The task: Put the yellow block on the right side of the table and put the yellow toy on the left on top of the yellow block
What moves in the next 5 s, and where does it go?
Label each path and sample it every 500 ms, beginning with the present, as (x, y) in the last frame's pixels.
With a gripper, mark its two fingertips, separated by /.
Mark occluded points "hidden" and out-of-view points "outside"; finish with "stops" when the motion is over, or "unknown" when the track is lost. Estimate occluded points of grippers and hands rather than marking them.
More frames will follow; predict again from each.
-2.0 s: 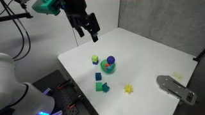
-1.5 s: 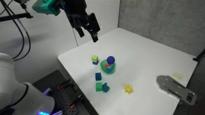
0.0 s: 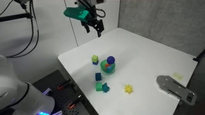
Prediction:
yellow-green block: (95, 58) (95, 58) (95, 58) (95, 58) (95, 58) (95, 58) (95, 58) (95, 58) (98, 53) (105, 51) (115, 54)
gripper: (99, 37)/(89, 33) (98, 41)/(89, 38) (99, 50)/(90, 47) (99, 53)/(91, 50) (98, 55)/(90, 52) (98, 56)/(90, 55) (98, 57)/(91, 56) (97, 58)/(93, 57) (99, 52)/(95, 52) (106, 49)/(102, 47) (118, 54)/(114, 51)

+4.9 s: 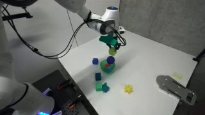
yellow-green block: (112, 51) (120, 61) (122, 70) (123, 75) (126, 76) (126, 76) hidden hidden hidden hidden hidden
gripper: (115, 52)/(110, 50) (124, 62)/(119, 59) (125, 72)/(121, 68) (126, 76)/(121, 71) (129, 77)/(121, 70) (130, 83)/(122, 75) (132, 90)/(124, 81) (132, 92)/(124, 84) (132, 89)/(124, 82) (132, 89)/(124, 83) (131, 88)/(127, 85)

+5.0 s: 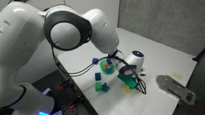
yellow spiky toy: (128, 88) (127, 81) (126, 72) (124, 72) (126, 72) (126, 72) stops
gripper: (131, 88)/(127, 85) (129, 81)/(126, 79) (128, 71)/(126, 70) (126, 70)/(124, 69) (127, 71)/(126, 70) (129, 71)/(127, 70) (129, 72)/(127, 71) (128, 72)/(127, 71) (131, 72)/(124, 67) (131, 67)/(123, 61) (125, 64)/(117, 59)

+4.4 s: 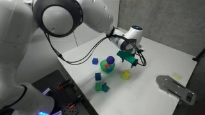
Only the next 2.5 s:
gripper: (132, 68)/(123, 63) (127, 64)/(118, 59) (116, 67)/(107, 62) (107, 64)/(98, 58) (102, 53)/(93, 47) (100, 44)/(91, 38)

